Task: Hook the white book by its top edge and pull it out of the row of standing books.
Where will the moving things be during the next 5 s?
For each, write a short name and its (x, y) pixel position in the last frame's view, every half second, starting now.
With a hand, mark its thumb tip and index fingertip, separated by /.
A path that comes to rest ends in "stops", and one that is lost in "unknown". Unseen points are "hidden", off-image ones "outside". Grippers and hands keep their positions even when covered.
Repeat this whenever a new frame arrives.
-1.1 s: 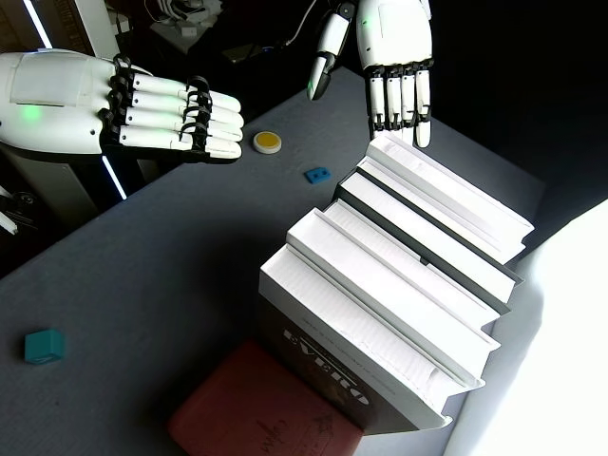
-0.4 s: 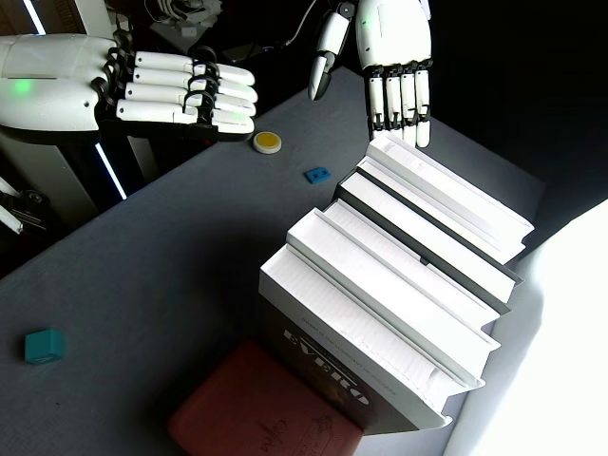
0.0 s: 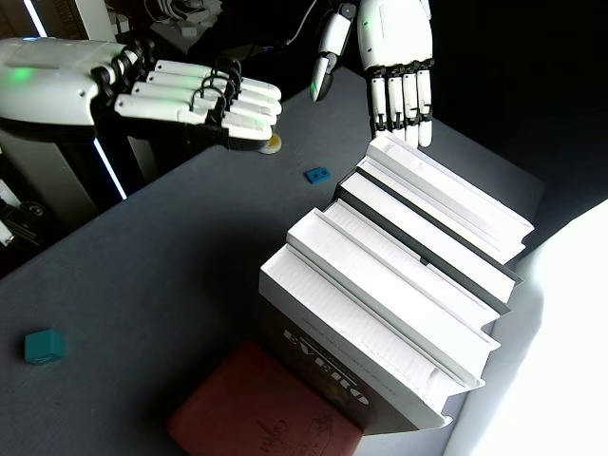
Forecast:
white book: (361, 310) (361, 310) (361, 310) (361, 310) (361, 310) (358, 308) (350, 304) (331, 285) (320, 275) (315, 270) (310, 265)
left robot hand: (207, 123)/(280, 93) (224, 152)/(307, 122) (227, 180)/(319, 155) (231, 207)/(330, 200) (244, 222)/(340, 219) (243, 222)/(335, 220) (219, 209)/(308, 213) (187, 189)/(272, 195) (170, 178)/(253, 183) (165, 172)/(246, 177) (160, 166)/(239, 172)
right robot hand: (315, 100)/(381, 146) (315, 100)/(382, 147) (316, 99)/(383, 147) (316, 97)/(385, 145) (314, 96)/(384, 144) (314, 95)/(382, 144) (315, 94)/(383, 143) (318, 93)/(388, 141) (319, 93)/(390, 140) stops

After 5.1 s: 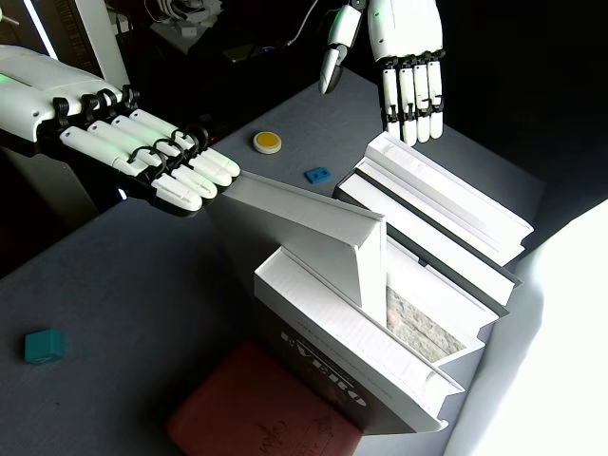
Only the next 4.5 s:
white book: (310, 264) (300, 260) (288, 254) (282, 260) (276, 266) (272, 273) (270, 280) (271, 283) stops
left robot hand: (160, 165)/(238, 171) (155, 160)/(230, 165) (150, 152)/(221, 158) (144, 164)/(207, 179) (137, 177)/(194, 200) (134, 192)/(191, 217) (135, 205)/(191, 229) (137, 197)/(194, 223) (136, 169)/(196, 194) (138, 141)/(205, 156)

